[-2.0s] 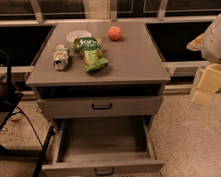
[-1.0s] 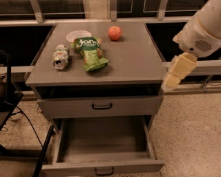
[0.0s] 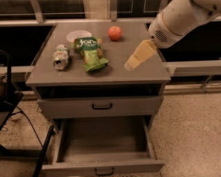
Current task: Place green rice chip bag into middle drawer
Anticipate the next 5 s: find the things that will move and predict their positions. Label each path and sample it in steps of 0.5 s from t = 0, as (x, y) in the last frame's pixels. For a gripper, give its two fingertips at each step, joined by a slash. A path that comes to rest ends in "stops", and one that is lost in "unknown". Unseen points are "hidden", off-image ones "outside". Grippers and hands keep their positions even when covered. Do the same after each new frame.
gripper: (128, 68)/(148, 31) (123, 68)/(143, 32) (118, 67)/(137, 34) (112, 66)/(130, 34) (102, 63)/(120, 34) (92, 61)/(110, 34) (84, 60)/(100, 34) (78, 61)/(96, 34) (78, 63)/(96, 37) (80, 63)/(96, 40) (84, 60)/(95, 43)

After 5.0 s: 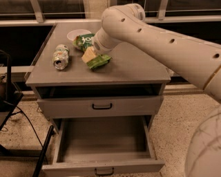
green rice chip bag: (92, 50) (92, 50) (93, 50) (93, 49) (94, 45) (97, 35) (98, 24) (98, 24) (97, 24) (98, 26) (100, 31)
gripper: (84, 60)/(95, 43) (86, 59)/(94, 45) (89, 56)/(94, 48) (90, 55)/(95, 46) (92, 51)/(97, 43) (97, 42)/(103, 33) (103, 30)/(108, 21) (103, 31)/(108, 21) (103, 31)/(108, 21) (104, 34)/(109, 23) (107, 40)/(114, 28)

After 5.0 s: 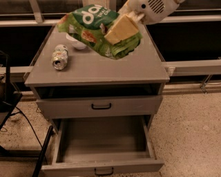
green rice chip bag: (100, 31) (107, 44) (105, 60) (101, 84) (107, 111) (106, 110) (109, 110) (109, 110) (110, 113) (112, 119) (113, 127)
gripper: (107, 40)/(114, 28) (114, 53)/(120, 39) (113, 68)/(119, 53) (112, 95)/(118, 78) (118, 123)/(123, 100) (117, 122)/(121, 99) (119, 122)/(122, 100) (120, 122)/(120, 102) (121, 124)/(120, 105) (122, 130)/(120, 112) (122, 138)/(121, 120)

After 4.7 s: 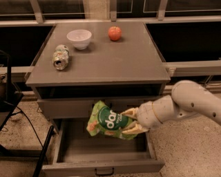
green rice chip bag: (112, 121) (113, 130) (114, 139) (114, 138) (114, 138) (113, 138) (112, 139) (111, 140) (111, 140) (111, 141) (109, 142)
gripper: (122, 132)/(121, 114) (123, 141)/(121, 123) (123, 149)/(121, 133) (123, 148)/(121, 132) (123, 148)/(120, 132) (122, 147)/(119, 132) (120, 147)/(117, 133) (119, 147)/(116, 133) (119, 147)/(116, 134) (119, 148)/(116, 134) (117, 148)/(115, 135)

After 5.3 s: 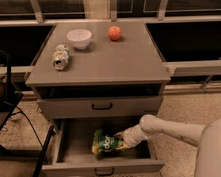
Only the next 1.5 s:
gripper: (116, 149)/(114, 136) (116, 149)/(114, 136) (119, 155)/(114, 131) (123, 160)/(113, 127)

